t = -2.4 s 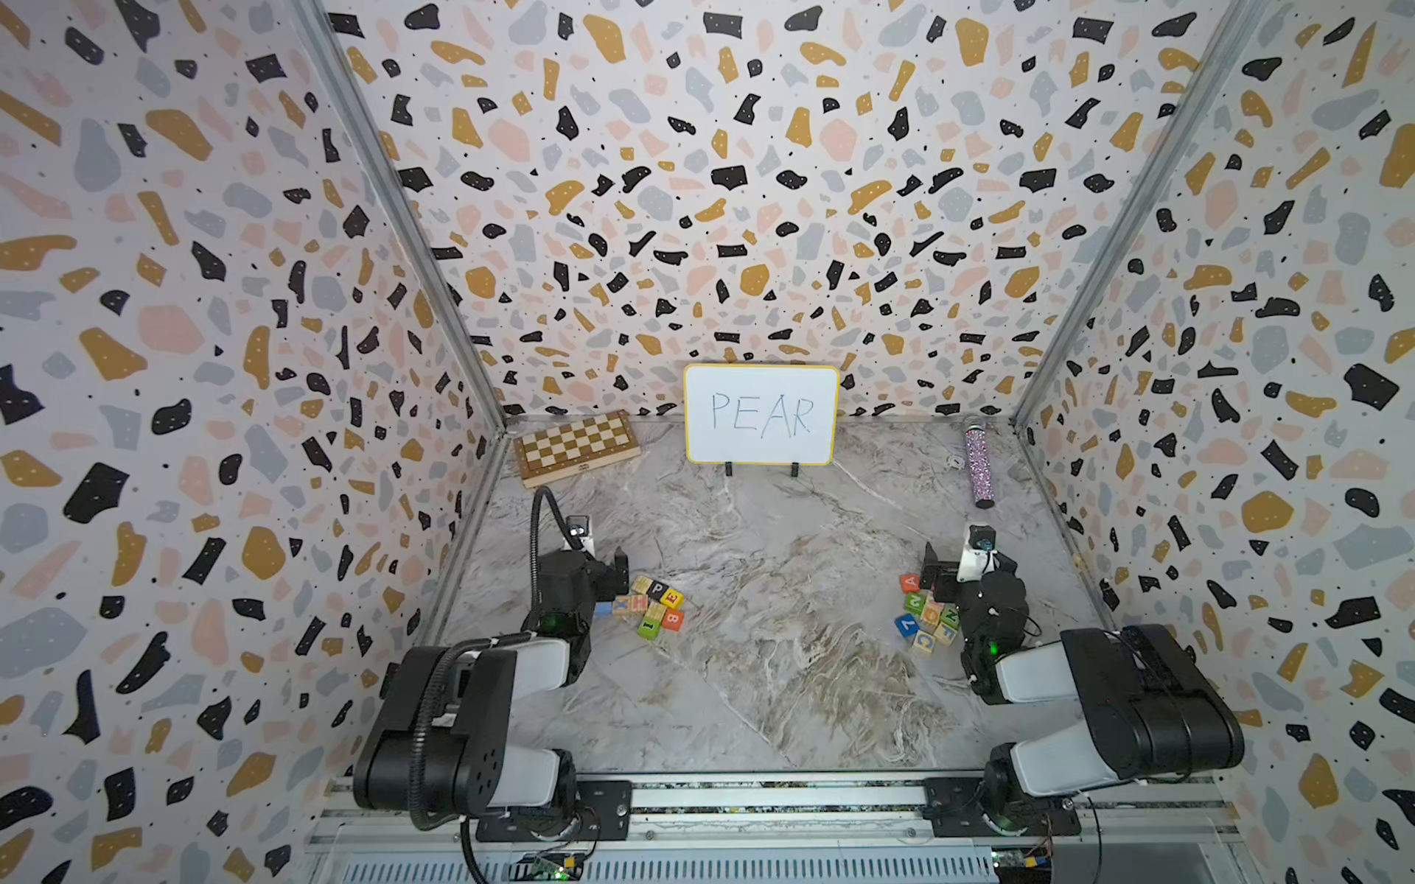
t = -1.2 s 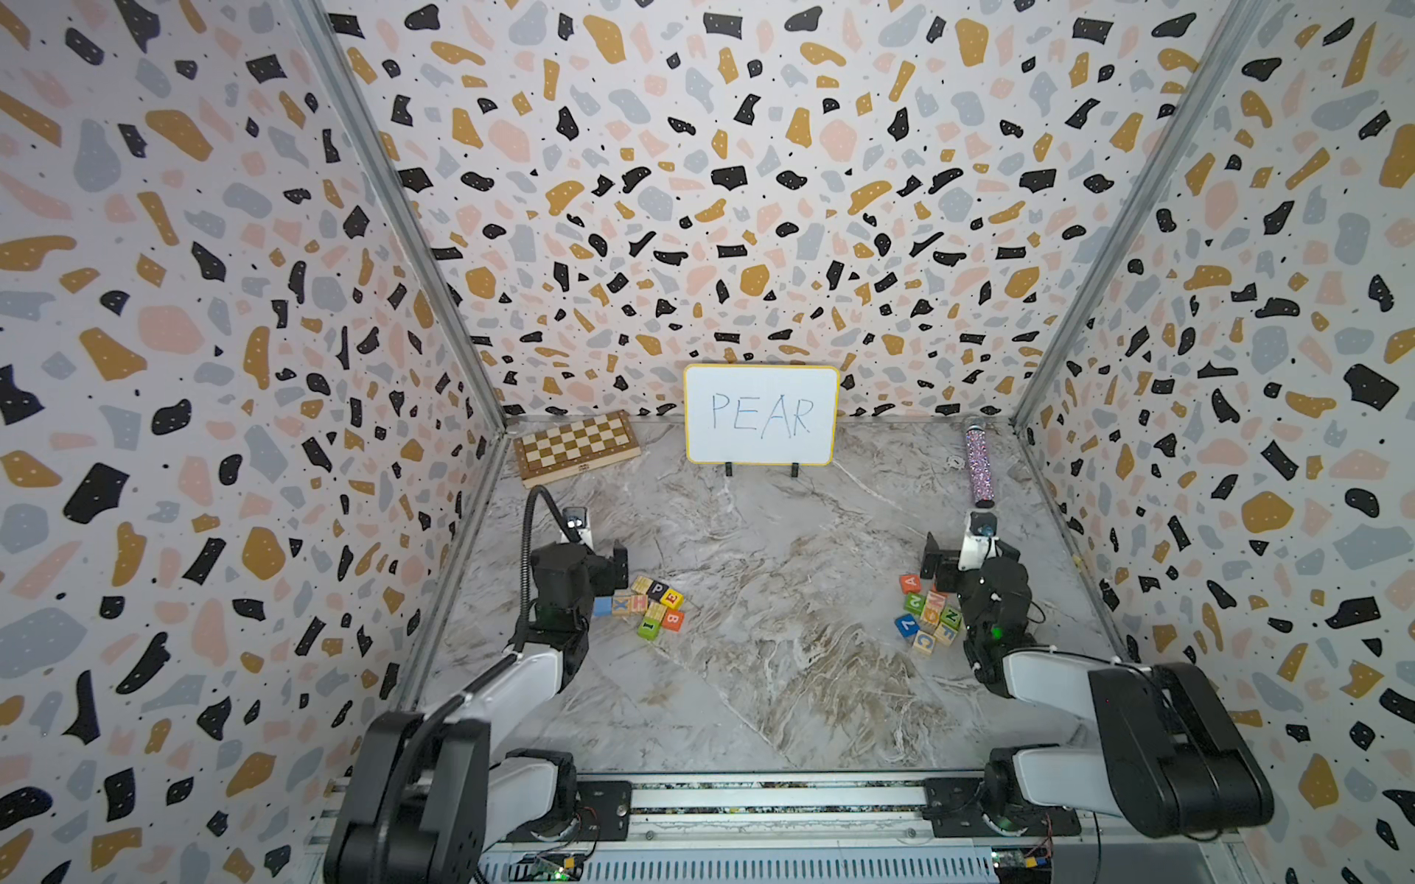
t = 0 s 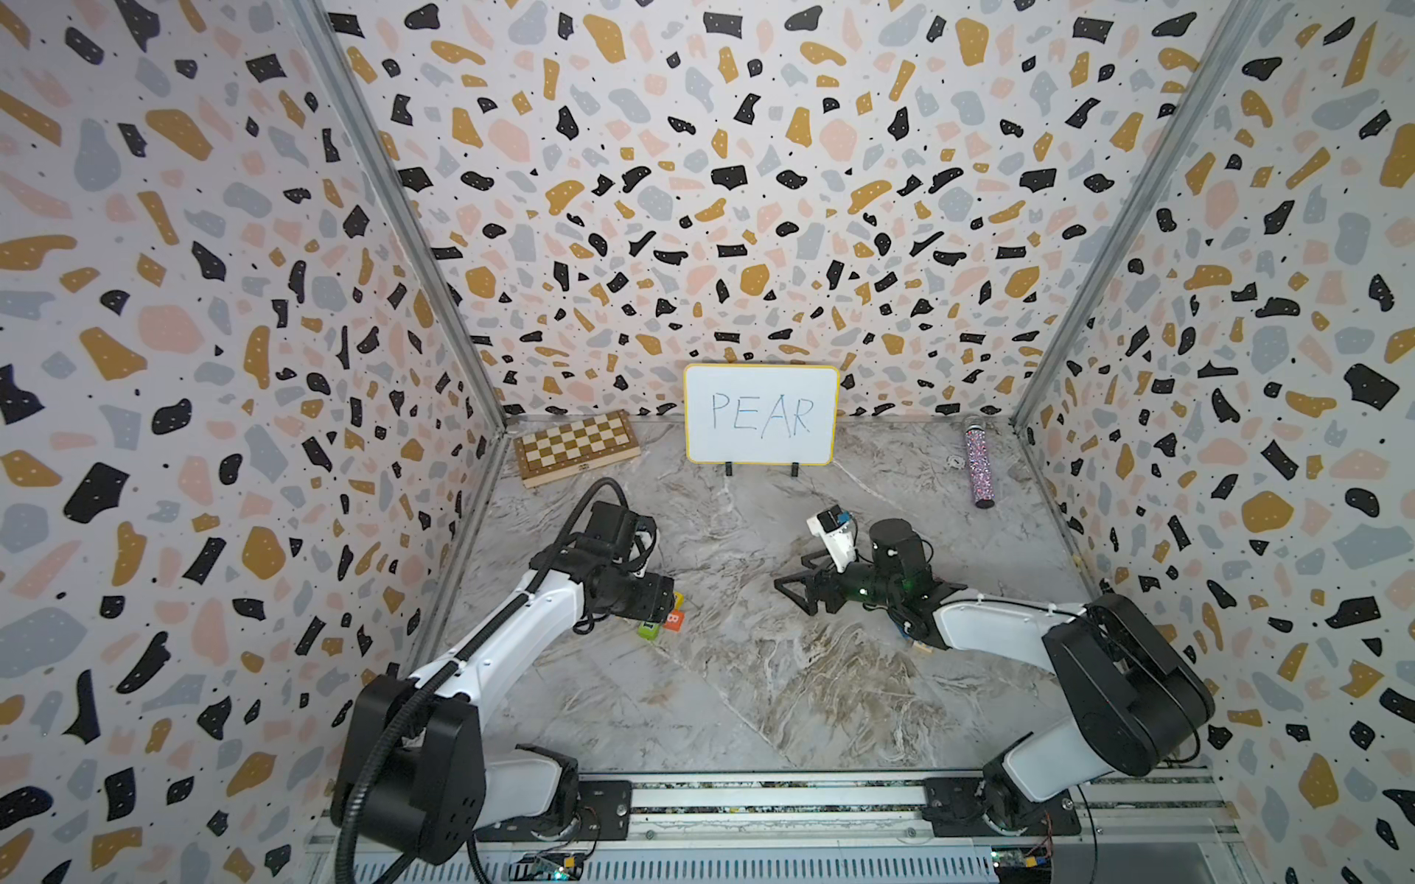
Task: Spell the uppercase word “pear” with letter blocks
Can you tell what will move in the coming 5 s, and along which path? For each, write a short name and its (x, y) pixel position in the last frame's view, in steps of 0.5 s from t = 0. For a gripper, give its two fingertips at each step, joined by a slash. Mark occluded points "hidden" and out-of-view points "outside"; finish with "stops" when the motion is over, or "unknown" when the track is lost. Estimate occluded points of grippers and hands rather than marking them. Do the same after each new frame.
black letter P block: hidden hidden (657, 590) (657, 590) (657, 590) hidden hidden hidden hidden hidden (727, 537)
left gripper: (659, 579)/(663, 619) (640, 577)/(666, 602) (627, 572)/(670, 586) (632, 569)/(676, 583) (633, 577)/(671, 589) (634, 588)/(665, 594) (637, 589)/(662, 593) (639, 580)/(661, 584) (654, 557)/(677, 560) (694, 536)/(716, 537) (713, 533)/(736, 533)
right gripper: (774, 583)/(805, 557) (747, 598)/(770, 569) (722, 611)/(741, 580) (716, 614)/(736, 583) (716, 615)/(736, 584) (713, 620)/(732, 589) (711, 607)/(732, 577) (713, 588)/(737, 561) (729, 567)/(757, 544) (755, 552)/(788, 533) (769, 550)/(804, 532)

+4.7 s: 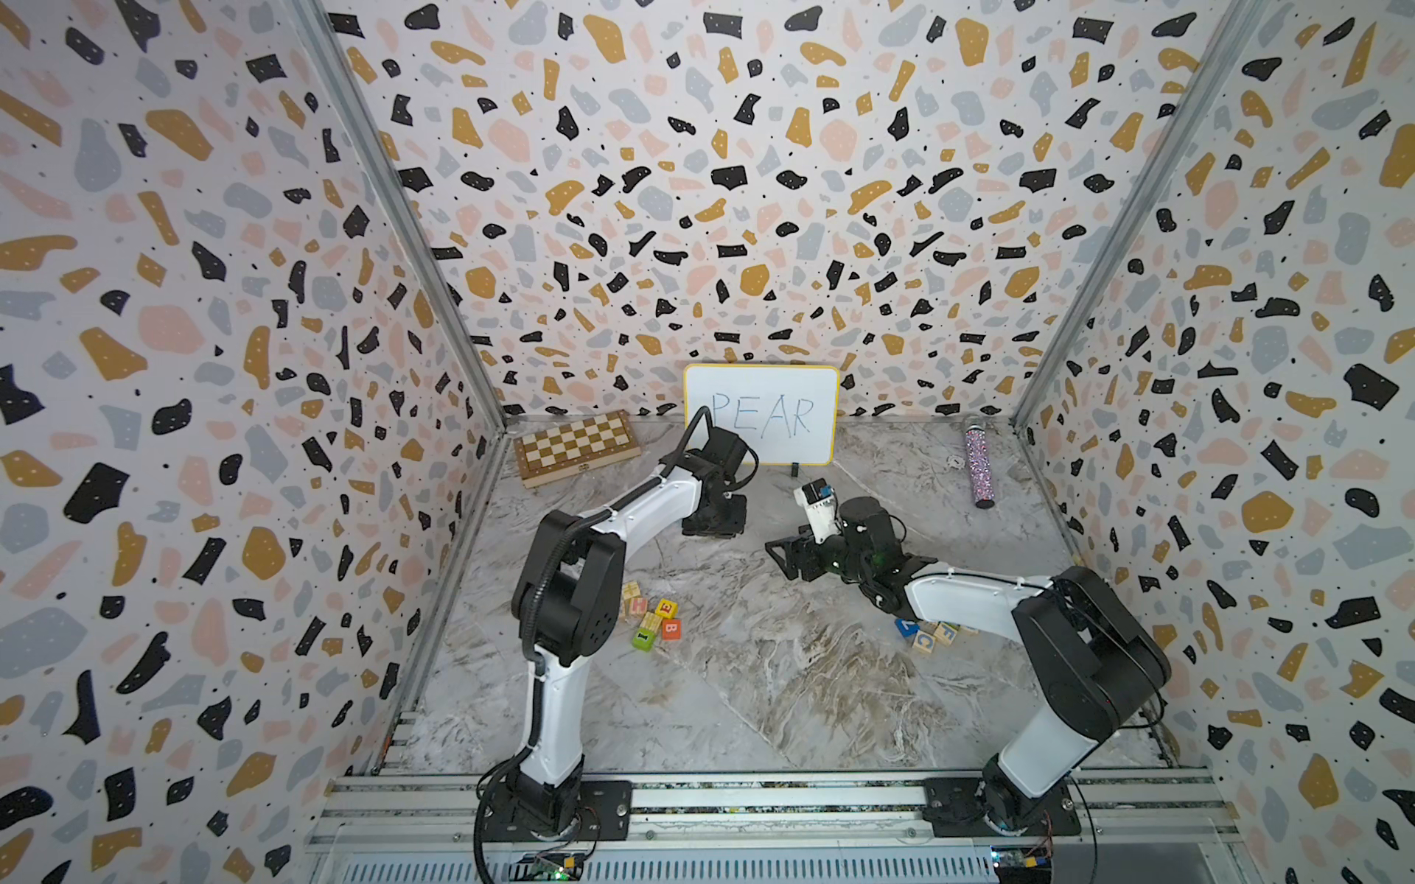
left gripper: (710, 528)/(732, 528) (716, 536)/(738, 536) (716, 535)/(738, 535) (712, 535)/(743, 535) (707, 527)/(745, 527) (698, 522)/(739, 524) (678, 533)/(722, 537) (631, 581)/(674, 587) (627, 597)/(669, 608) (639, 599)/(677, 610) (642, 599)/(679, 610)
right gripper: (765, 546)/(800, 528) (771, 552)/(807, 534) (772, 555)/(807, 537) (772, 555)/(807, 537) (768, 557)/(804, 538) (764, 559)/(799, 539) (756, 568)/(791, 547) (737, 626)/(772, 602) (725, 644)/(760, 619) stops

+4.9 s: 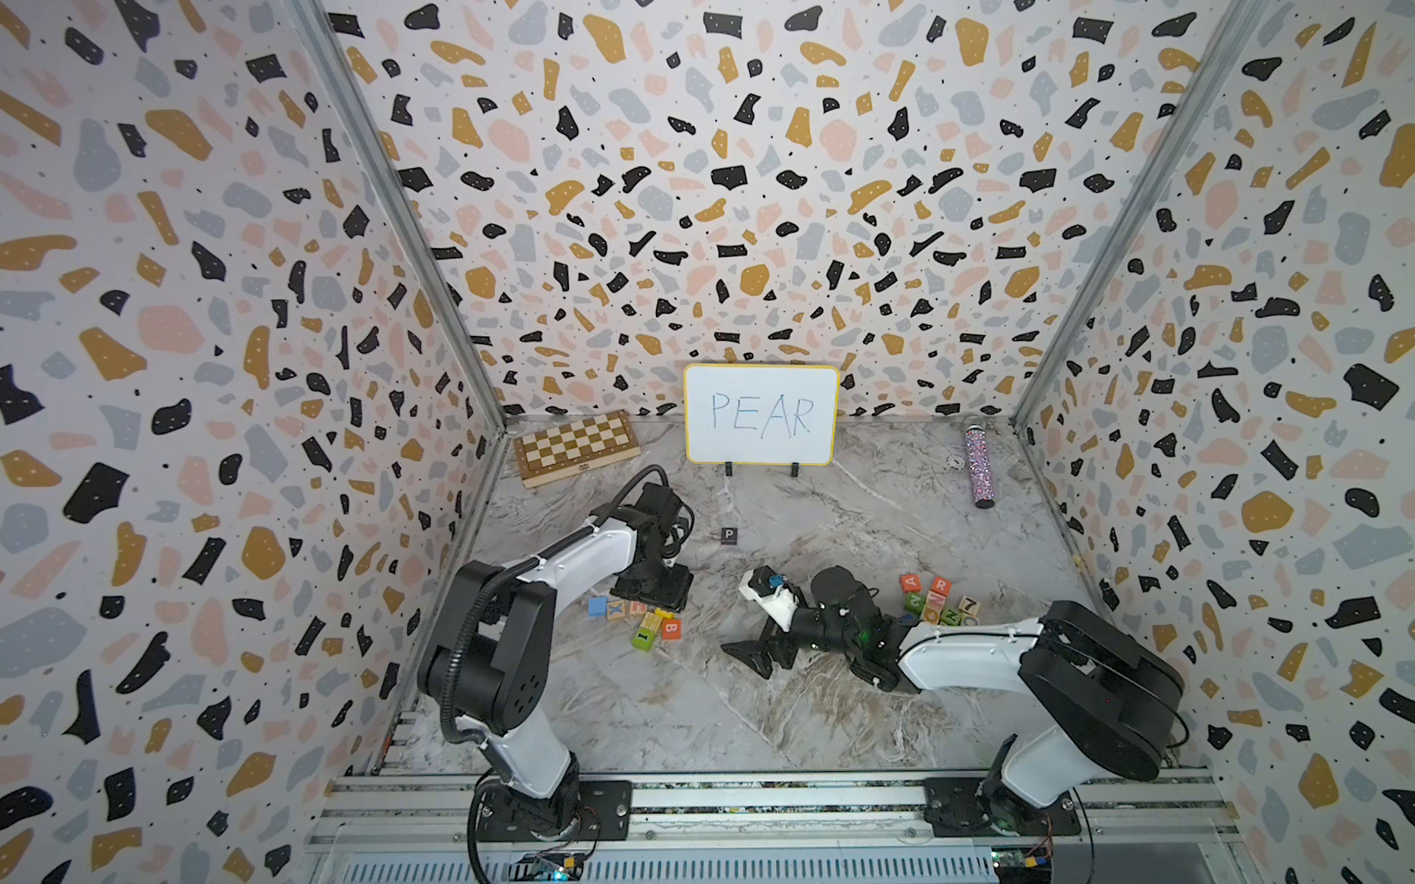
left gripper: (641, 599)/(679, 610) (644, 599)/(679, 611) (647, 600)/(678, 612) (651, 602)/(676, 612) (652, 603)/(674, 612) (652, 603)/(674, 612) (652, 603)/(674, 612) (654, 592)/(677, 601) (688, 541)/(707, 552) (726, 516)/(746, 527) (741, 517)/(761, 527)
right gripper: (721, 648)/(756, 623) (721, 648)/(756, 623) (721, 648)/(756, 623) (721, 648)/(756, 623) (721, 647)/(756, 623) (721, 646)/(756, 622) (725, 639)/(761, 614) (743, 617)/(778, 594) (761, 590)/(798, 570) (781, 562)/(820, 544) (785, 559)/(824, 541)

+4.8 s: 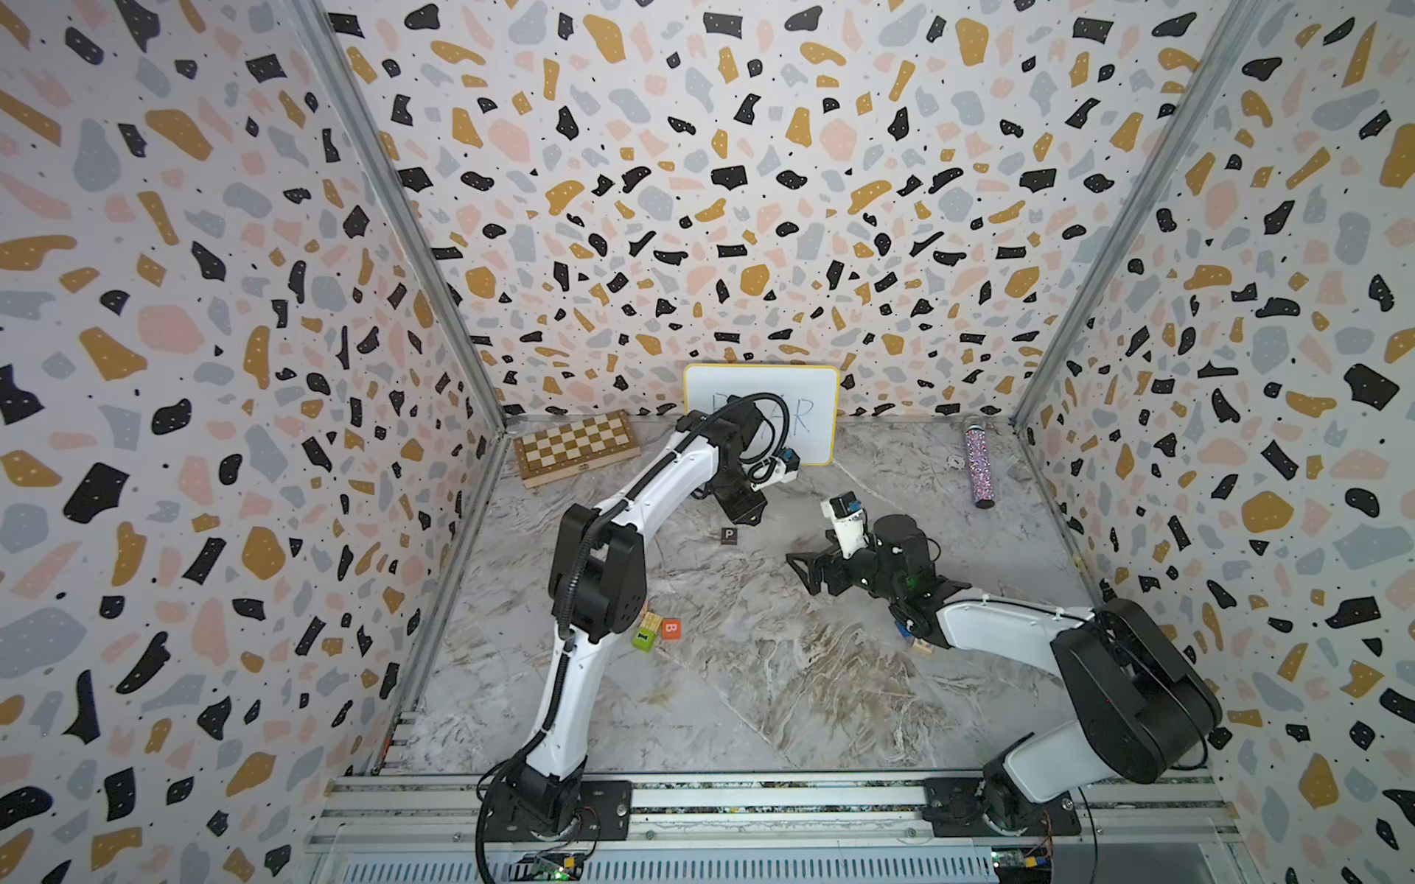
left gripper: (738, 513)/(758, 524) (744, 521)/(764, 531) (745, 524)/(765, 533) (745, 524)/(765, 533) (745, 528)/(765, 536) (745, 533)/(766, 539) (744, 533)/(769, 539) (741, 534)/(768, 542) (739, 515)/(771, 521) (731, 527)/(760, 537) (740, 551)/(768, 566)
right gripper: (785, 557)/(825, 539) (785, 560)/(823, 543) (786, 562)/(825, 545) (787, 564)/(827, 546) (786, 565)/(826, 547) (784, 566)/(824, 548) (783, 566)/(823, 548) (783, 566)/(823, 548) (783, 566)/(823, 548) (788, 557)/(828, 539) (822, 538)/(860, 524)

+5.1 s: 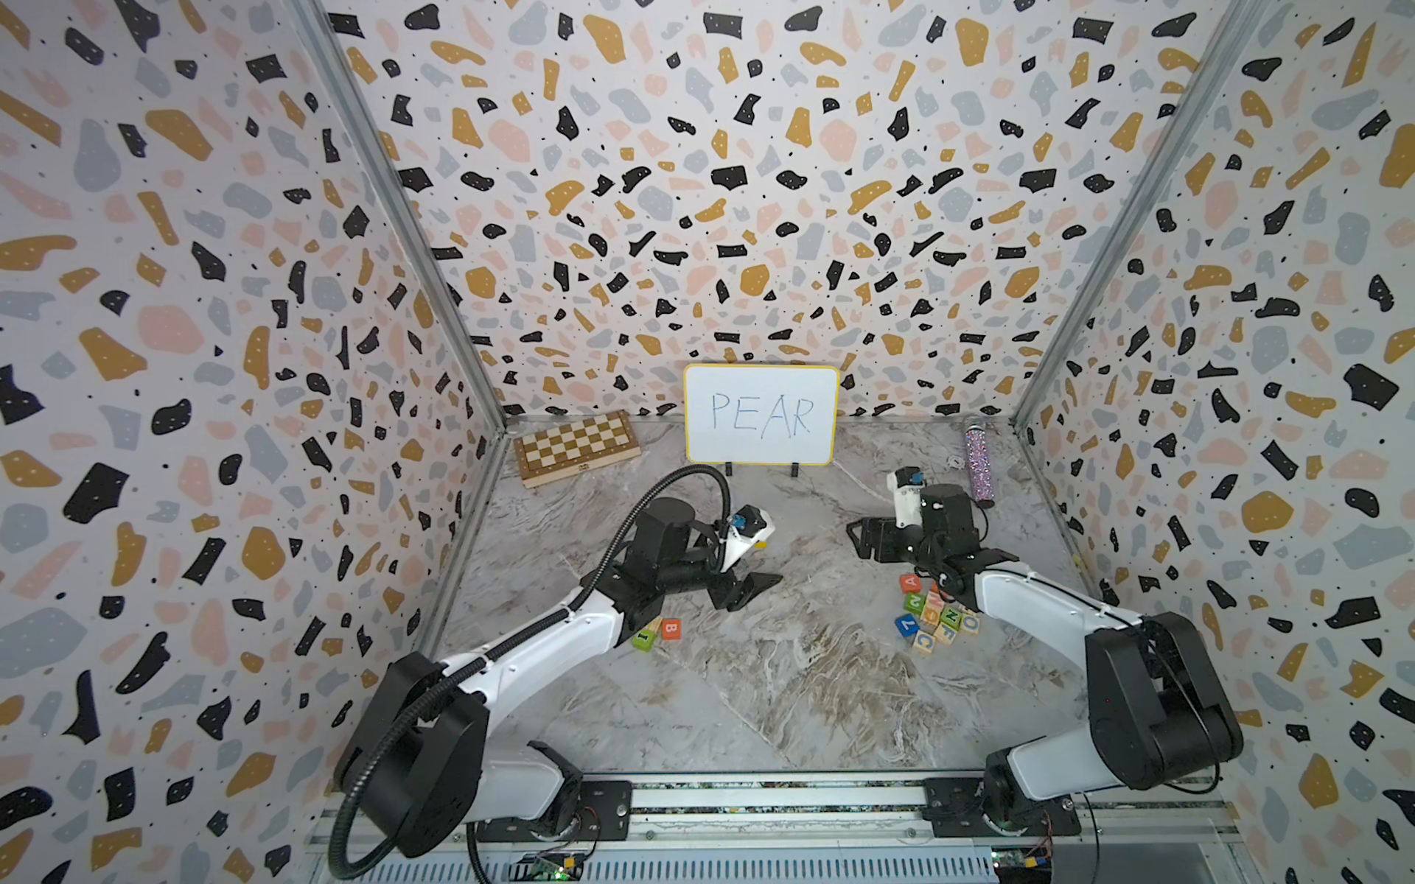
left gripper: (752, 561)/(781, 579) (783, 590)/(811, 605) (804, 604)/(830, 617) (823, 605)/(848, 620) (829, 607)/(853, 625) (829, 608)/(853, 625) (829, 608)/(853, 626) (825, 614)/(848, 631) stops
right gripper: (847, 528)/(882, 517) (874, 552)/(900, 534) (884, 567)/(906, 544) (884, 582)/(903, 559) (886, 587)/(904, 565) (892, 590)/(908, 571) (893, 590)/(908, 572) (889, 590)/(903, 572) (884, 591)/(897, 573) (878, 592)/(891, 575) (865, 595)/(877, 577)

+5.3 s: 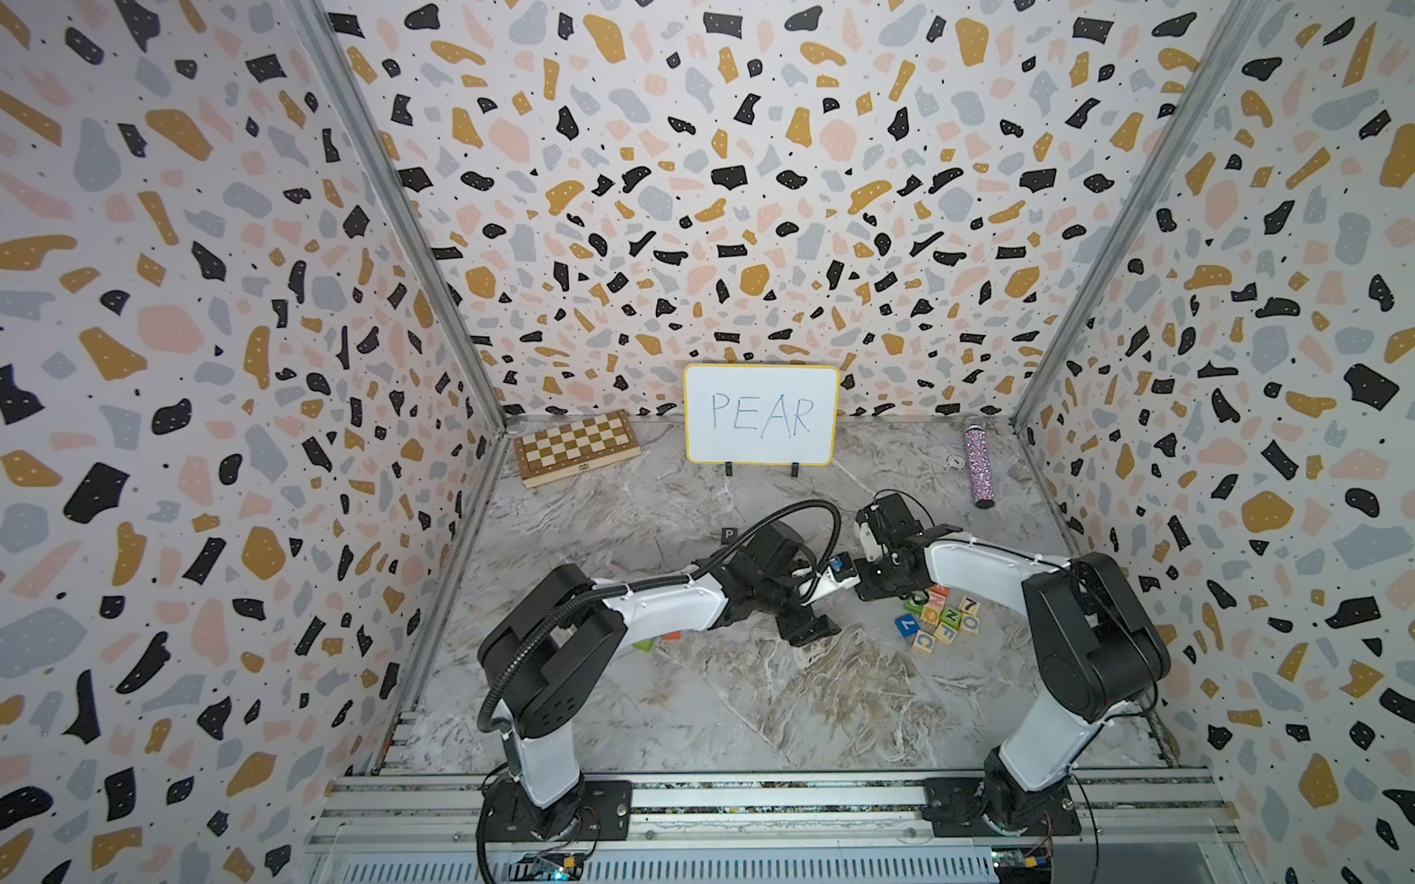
left gripper: (818, 614)/(840, 632) (815, 614)/(837, 632) (814, 614)/(836, 632) (795, 591)/(818, 604) (760, 551)/(783, 562) (740, 534)/(763, 545) (733, 532)/(757, 543) (728, 533)/(750, 543) (724, 541)/(748, 550) stops
right gripper: (858, 597)/(869, 579) (845, 597)/(856, 579) (835, 594)/(846, 576) (821, 580)/(832, 563) (808, 554)/(821, 537) (797, 541)/(810, 526) (784, 543)/(798, 526) (785, 534)/(799, 512) (808, 508)/(819, 486) (803, 550)/(816, 533) (798, 550)/(811, 533)

